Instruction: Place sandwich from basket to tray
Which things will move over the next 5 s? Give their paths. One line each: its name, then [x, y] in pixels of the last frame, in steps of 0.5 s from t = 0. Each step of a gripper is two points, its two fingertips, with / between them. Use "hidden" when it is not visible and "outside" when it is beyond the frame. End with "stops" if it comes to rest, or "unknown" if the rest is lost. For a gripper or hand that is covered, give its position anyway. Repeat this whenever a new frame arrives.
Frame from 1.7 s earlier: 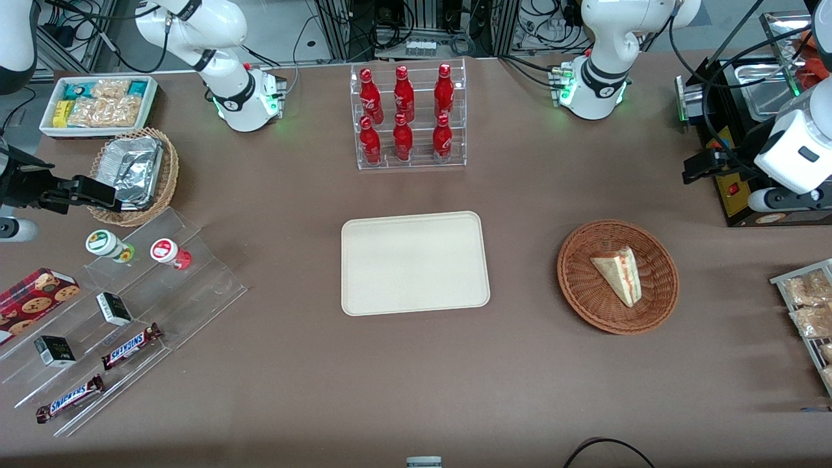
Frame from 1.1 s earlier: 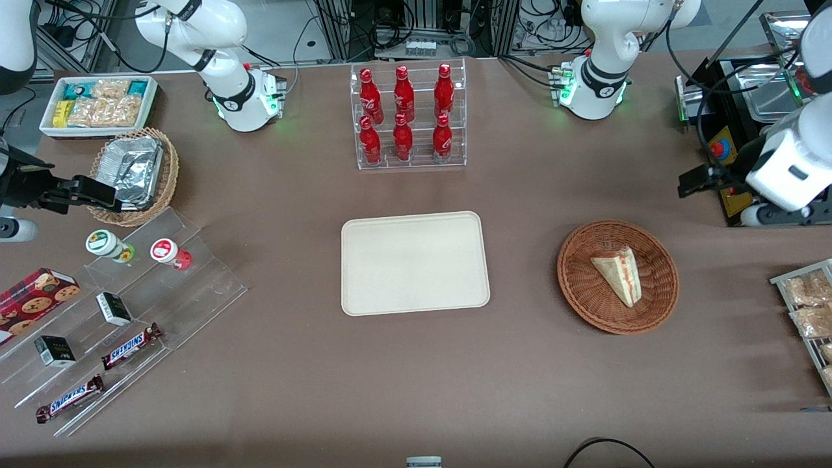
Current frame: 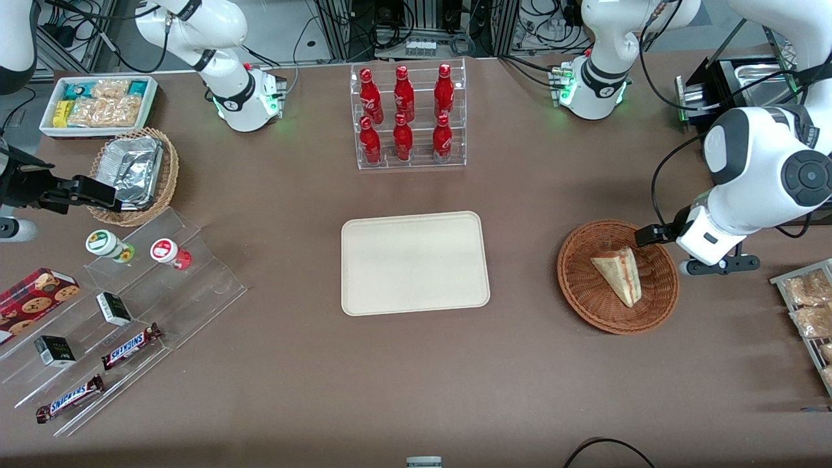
triangular sandwich: [620, 274] [620, 274] [620, 274] [620, 274] [620, 274] [620, 274] [621, 273] [616, 271] [571, 267] [520, 268] [473, 268]
gripper: [640, 243]/[680, 239] [638, 252]/[673, 237] [631, 262]/[660, 241] [618, 265]/[645, 243] [614, 272]/[639, 251] [611, 275]/[632, 257] [616, 268]/[624, 261] [616, 262]/[621, 258] [573, 256]/[579, 254] [519, 251]/[525, 249] [471, 255]/[477, 253]

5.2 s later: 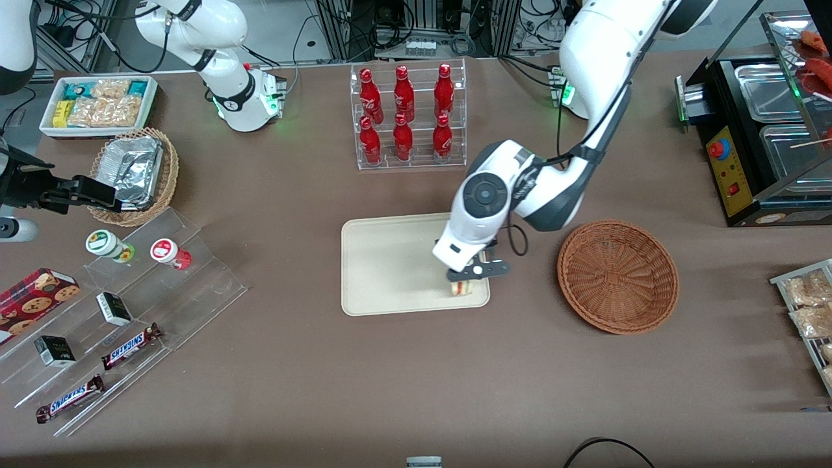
triangular sandwich: [458, 268] [426, 263] stops
gripper: [458, 253]/[464, 252] [419, 246]/[425, 245] [416, 251]/[422, 250] [418, 253]/[424, 252] [414, 254]/[427, 251] [400, 258]/[434, 250] [394, 256]/[431, 247] [419, 260]/[460, 251] [490, 271]/[535, 265] [572, 259]/[618, 261] [634, 240]/[681, 242]

